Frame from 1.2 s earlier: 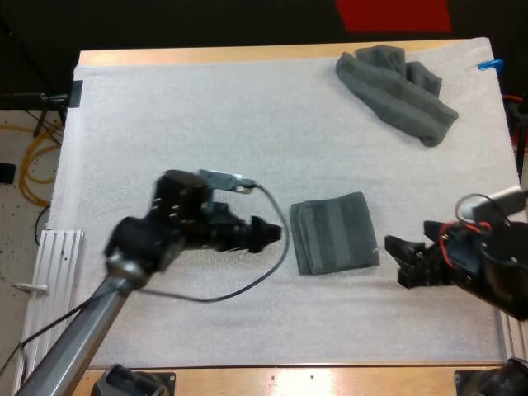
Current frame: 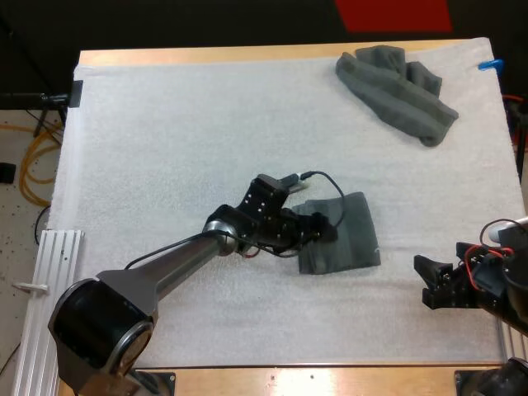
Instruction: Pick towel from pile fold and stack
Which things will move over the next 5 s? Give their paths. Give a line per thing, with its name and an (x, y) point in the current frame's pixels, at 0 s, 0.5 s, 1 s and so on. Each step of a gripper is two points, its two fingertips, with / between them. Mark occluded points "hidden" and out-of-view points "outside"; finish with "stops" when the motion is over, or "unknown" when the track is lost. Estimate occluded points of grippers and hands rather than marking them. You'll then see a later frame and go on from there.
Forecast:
folded dark grey towel: (335, 234) (337, 233) (264, 229) (175, 227) (137, 229) stops
robot's left gripper: (316, 246)/(345, 230) (329, 241)/(336, 238) (258, 221)/(259, 220) (145, 224)/(147, 223) (111, 224)/(123, 222) (68, 200)/(103, 194) (115, 164)/(154, 163) (164, 166)/(203, 172) (104, 166)/(146, 168) (37, 221)/(89, 218) (28, 359)/(84, 362)
robot's right gripper: (414, 264)/(453, 241) (417, 266)/(455, 243) (398, 275)/(431, 249) (371, 261)/(401, 238) (363, 256)/(392, 233) (363, 256)/(392, 233) (361, 252)/(390, 228) (364, 219)/(396, 197) (451, 186)/(492, 172) (485, 212)/outside (518, 257)/outside

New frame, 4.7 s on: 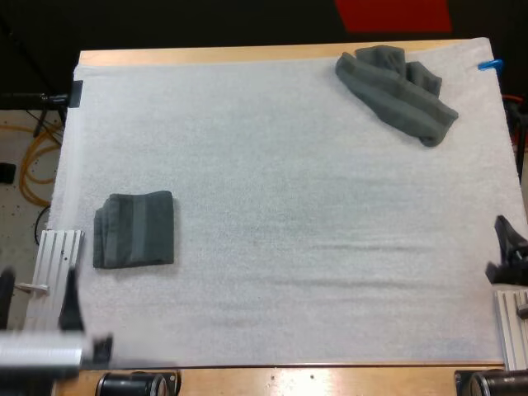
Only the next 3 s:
robot's left gripper: (11, 279)/(68, 277) (51, 379)/(102, 384) (62, 378)/(110, 383) (92, 312)/(135, 314) (114, 273)/(153, 275) stops
robot's right gripper: (498, 225)/outside (524, 283)/outside outside (505, 268)/outside (483, 267)/outside stops

